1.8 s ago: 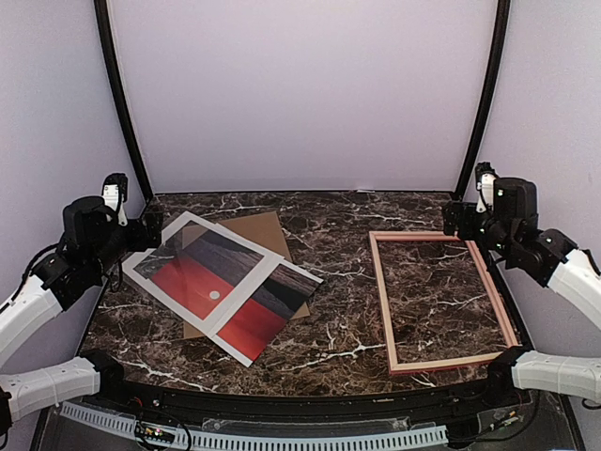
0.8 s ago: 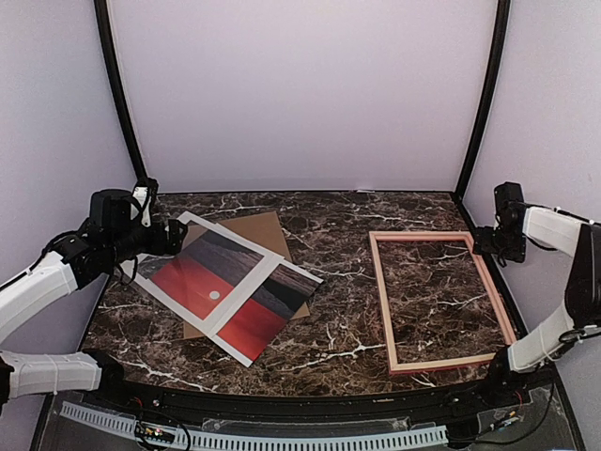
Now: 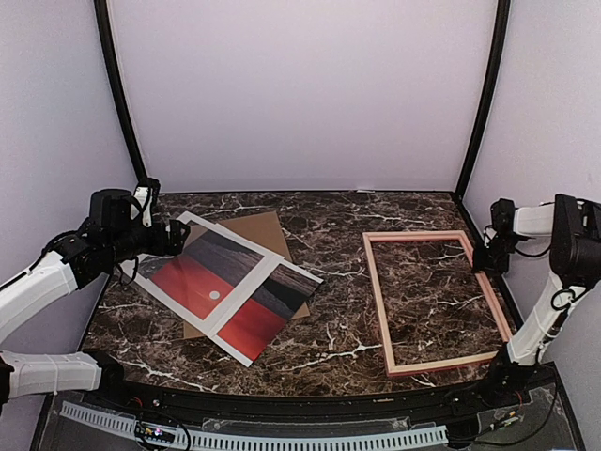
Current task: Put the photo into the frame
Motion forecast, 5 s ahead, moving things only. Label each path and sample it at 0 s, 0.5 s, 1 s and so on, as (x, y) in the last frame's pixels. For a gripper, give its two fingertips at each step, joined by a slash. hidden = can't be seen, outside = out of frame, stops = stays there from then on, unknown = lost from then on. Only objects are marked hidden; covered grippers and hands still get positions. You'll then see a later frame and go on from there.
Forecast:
light wooden picture frame: (429, 292) (410, 273) (400, 274) (391, 276) (382, 278) (381, 278) (381, 278) (381, 278) (384, 278) stops
clear plastic sheet: (190, 267) (190, 267) (190, 267) (190, 267) (190, 267) (190, 267) (190, 267) (190, 267) (202, 267) (216, 268) (220, 279)
white mat border: (198, 264) (198, 264) (198, 264) (198, 264) (198, 264) (198, 264) (198, 264) (198, 264) (206, 267) (215, 271) (219, 274)
robot's left gripper: (155, 226)/(189, 229) (158, 224)/(192, 225) (168, 241)/(202, 241) (165, 240)/(199, 241) (164, 242)/(198, 240) (147, 257)/(177, 246) (139, 233)/(164, 219) (145, 232)/(169, 222) (149, 235)/(169, 227) (155, 263)/(172, 255) (163, 271)/(182, 263)
robot's right gripper: (473, 270)/(484, 273) (458, 257)/(464, 258) (443, 240)/(447, 241) (442, 248)/(446, 248) (425, 258)/(441, 257) (373, 238)/(401, 233) (262, 284)/(286, 274) (243, 299)/(266, 290) (244, 296)/(269, 290) (261, 285)/(289, 285) (273, 277)/(300, 279)

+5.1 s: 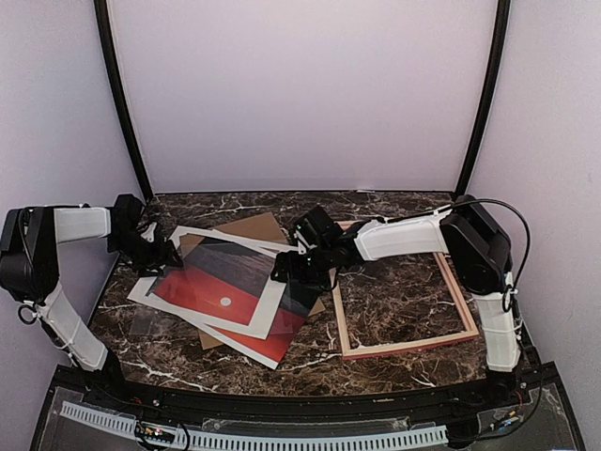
robot's left gripper: (163, 273)/(182, 264) (147, 276)/(170, 266) (142, 285)/(164, 276) (150, 291)/(170, 280) (158, 289)/(177, 280) (162, 290)/(182, 281) (166, 290)/(185, 282) (170, 290)/(189, 282) (173, 292)/(192, 283) (183, 298)/(201, 288) (189, 306)/(208, 295)
robot's right gripper: (274, 277)/(301, 279) (275, 277)/(300, 281) (270, 280)/(293, 288) (270, 278)/(290, 290) (274, 279)/(289, 294) (275, 282)/(285, 294) (274, 281)/(283, 292) (272, 282)/(283, 292) (278, 286)/(292, 296) (276, 292)/(292, 303) (272, 300)/(288, 312)

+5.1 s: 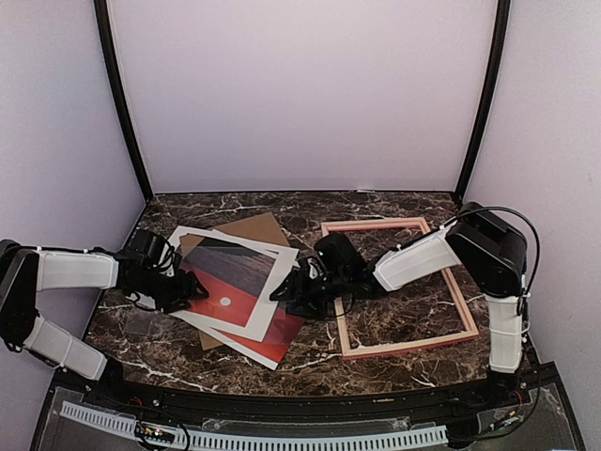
clear plastic sheet: (212, 287) (212, 286) (214, 283) (216, 278) (215, 276) (213, 281) (215, 284) (220, 282) (248, 260) (292, 243) (300, 248)
robot's left gripper: (190, 306)/(208, 296) (193, 307)/(211, 296) (197, 307)/(214, 297) (198, 308)/(215, 297) (198, 308)/(215, 297) (200, 309)/(217, 299) (200, 310)/(217, 300) (200, 310)/(218, 300) (190, 237)/(215, 231) (203, 190)/(218, 201) (235, 191)/(242, 206)
robot's right gripper: (272, 299)/(287, 312) (276, 298)/(287, 312) (273, 293)/(281, 306) (268, 286)/(274, 298) (261, 276)/(264, 287) (253, 275)/(256, 285) (257, 289)/(266, 300) (270, 299)/(275, 303) (295, 255)/(295, 255) (343, 256)/(343, 256) (354, 264)/(354, 264)

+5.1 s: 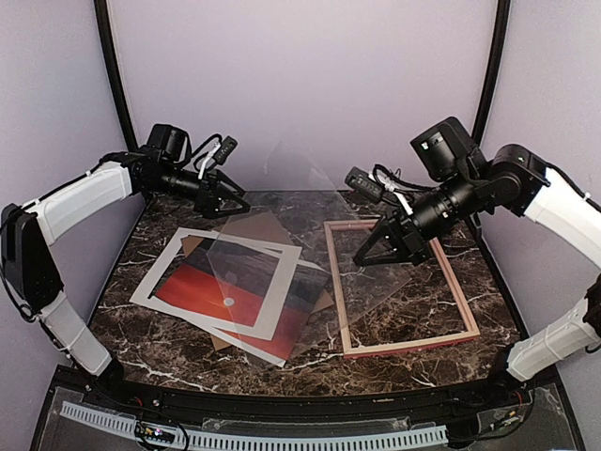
light wooden picture frame: (392, 276) (392, 276) (392, 276) (392, 276) (392, 276) (392, 276) (392, 276) (392, 276) (392, 276) (388, 274) (377, 275)
clear plastic sheet: (302, 250) (305, 257) (302, 258) (298, 256) (297, 256) (292, 248) (270, 237) (243, 230) (244, 217) (246, 209) (270, 223)
white mat border: (221, 275) (221, 275) (221, 275) (221, 275) (221, 275) (221, 275) (221, 275) (221, 275) (221, 275) (217, 274) (209, 270)
red sunset photo: (242, 290) (242, 290) (242, 290) (242, 290) (242, 290) (242, 290) (242, 290) (242, 290) (242, 290) (236, 289) (225, 286)
brown backing board: (248, 271) (248, 271) (248, 271) (248, 271) (248, 271) (248, 271) (248, 271) (248, 271) (248, 271) (244, 270) (236, 269)
robot's left gripper: (245, 195)/(249, 209) (255, 222)/(254, 229) (248, 222)/(246, 227) (246, 223)/(245, 228) (245, 228)/(245, 230) (245, 229)/(245, 229) (236, 212)/(236, 212) (224, 179)/(224, 179) (222, 169)/(222, 169) (220, 161)/(220, 161) (227, 160)/(227, 160)
robot's right gripper: (356, 262)/(356, 262) (367, 253)/(367, 253) (377, 246)/(377, 246) (382, 240)/(382, 240) (380, 239)/(380, 239) (378, 232)/(382, 229) (417, 211)/(442, 213) (444, 255)/(469, 259) (445, 274)/(461, 277) (444, 282)/(451, 283) (424, 287)/(431, 287)

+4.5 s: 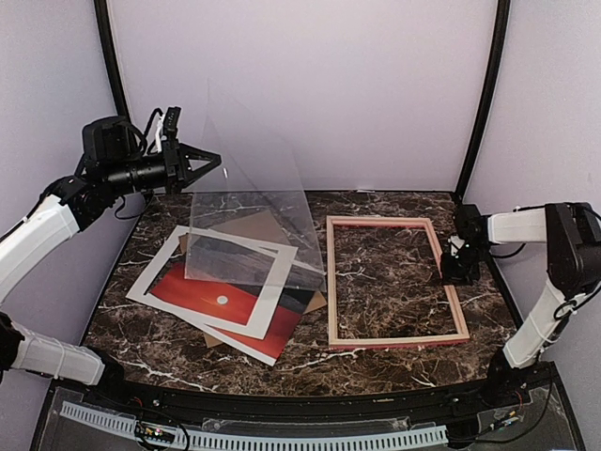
light wooden picture frame: (388, 273) (376, 275) (367, 276) stops
clear plastic sheet: (246, 209) (272, 225) (309, 236) (371, 242) (384, 262) (374, 273) (370, 276) stops
white mat border: (217, 273) (208, 270) (201, 268) stops
red sunset photo: (236, 288) (224, 285) (215, 283) stops
brown backing board: (243, 270) (235, 269) (229, 268) stops
robot's left gripper: (220, 160)/(220, 160) (228, 162)/(228, 161) (294, 199)/(294, 199) (360, 191)/(361, 191) (348, 243)/(348, 243) (339, 252)/(339, 252) (331, 257)/(331, 257) stops
robot's right gripper: (443, 282)/(450, 283) (424, 287)/(431, 287) (422, 276)/(442, 279) (457, 248)/(476, 256) (457, 249)/(476, 257) (446, 259)/(468, 268) (434, 262)/(456, 269) (431, 264)/(454, 271) stops

